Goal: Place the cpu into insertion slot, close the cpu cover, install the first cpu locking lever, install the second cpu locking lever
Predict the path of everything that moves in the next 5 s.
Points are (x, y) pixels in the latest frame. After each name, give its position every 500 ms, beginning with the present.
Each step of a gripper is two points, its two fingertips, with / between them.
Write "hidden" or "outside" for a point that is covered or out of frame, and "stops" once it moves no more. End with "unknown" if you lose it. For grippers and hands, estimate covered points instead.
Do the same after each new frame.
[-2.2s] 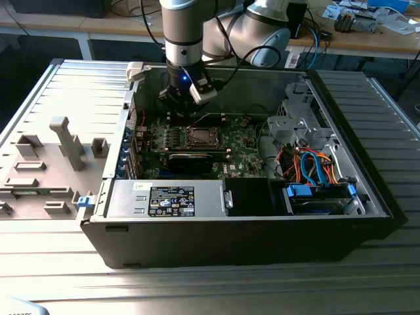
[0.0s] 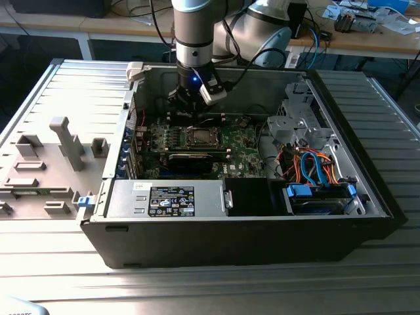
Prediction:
gripper: (195, 123)/(195, 123) (198, 124)/(198, 124) (200, 125)/(200, 125) (201, 126)/(201, 126) (203, 126)/(202, 126) (204, 127)/(204, 127) (206, 127)/(206, 127) (206, 126)/(206, 126) (206, 124)/(206, 124) (206, 128)/(206, 128) (207, 133)/(207, 133)

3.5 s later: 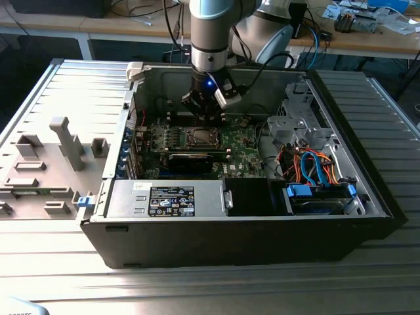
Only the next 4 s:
gripper: (206, 126)/(206, 126) (206, 124)/(206, 124) (206, 128)/(206, 128) (207, 133)/(207, 133) (207, 136)/(207, 136) (207, 134)/(207, 134) (208, 130)/(207, 130) stops

